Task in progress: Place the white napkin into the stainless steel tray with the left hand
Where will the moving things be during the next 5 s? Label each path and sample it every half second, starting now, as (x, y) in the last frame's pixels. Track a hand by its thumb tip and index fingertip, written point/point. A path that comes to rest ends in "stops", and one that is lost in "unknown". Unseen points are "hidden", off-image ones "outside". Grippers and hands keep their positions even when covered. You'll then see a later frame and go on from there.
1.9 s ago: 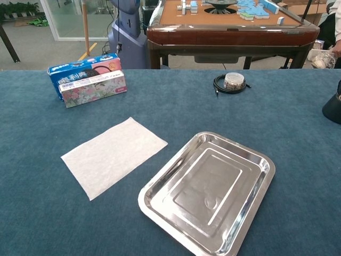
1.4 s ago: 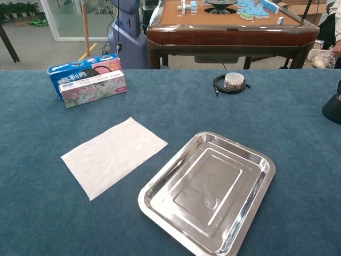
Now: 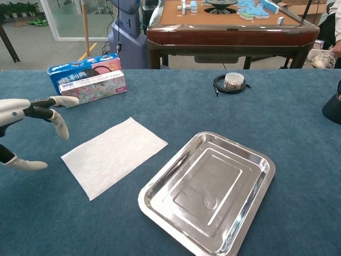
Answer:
white napkin: (111, 155) (111, 155) (111, 155) (111, 155) (111, 155) (111, 155) (111, 155) (111, 155) (112, 154) (115, 152) (118, 147)
left robot hand: (46, 165)/(66, 138) (55, 166)/(73, 146) (55, 174)/(79, 143) (56, 177)/(80, 145) (59, 179)/(82, 147) (63, 181)/(86, 150) (66, 185)/(89, 154) (71, 186)/(94, 154) (76, 185)/(98, 154) (84, 178)/(101, 153) (87, 168)/(101, 156)

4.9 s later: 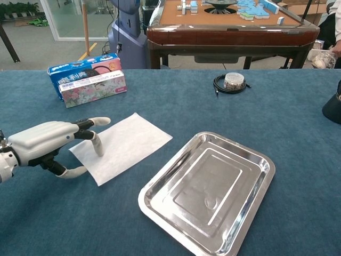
white napkin: (118, 147) (119, 147) (118, 147) (118, 145) (121, 139) (133, 146) (145, 153) (162, 165) (176, 188) (176, 181) (182, 189)
left robot hand: (87, 169)/(101, 155) (88, 167)/(96, 160) (88, 164)/(91, 162) (87, 157)/(89, 155) (88, 140)/(90, 138) (96, 137)/(98, 135) (109, 144)/(111, 142) (133, 159)/(135, 157) (136, 171)/(139, 169) (136, 172)/(139, 169) (142, 187)/(145, 185)

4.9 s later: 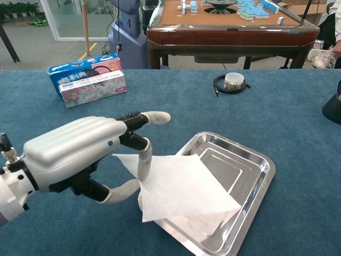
white napkin: (178, 186) (193, 199) (196, 197) (205, 189) stops
left robot hand: (139, 182)/(142, 180) (151, 201)/(155, 199) (152, 204)/(157, 198) (151, 219)/(159, 193) (137, 207)/(167, 157) (125, 165)/(163, 124) (122, 164)/(163, 143) (109, 160)/(146, 146) (110, 181)/(146, 169) (116, 193)/(150, 182) (123, 197)/(156, 186)

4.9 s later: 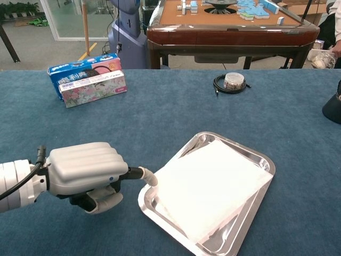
white napkin: (207, 187) (208, 188) (208, 190) (210, 193) (212, 194) (213, 194) (215, 192) (212, 192) stops
left robot hand: (122, 196)/(156, 185) (125, 201)/(158, 191) (127, 207)/(161, 198) (129, 214)/(163, 201) (130, 214)/(164, 201) (133, 215)/(168, 201) (135, 214)/(171, 200) (136, 217)/(173, 203) (133, 215)/(171, 201) (125, 202)/(163, 189) (82, 157)/(118, 142)

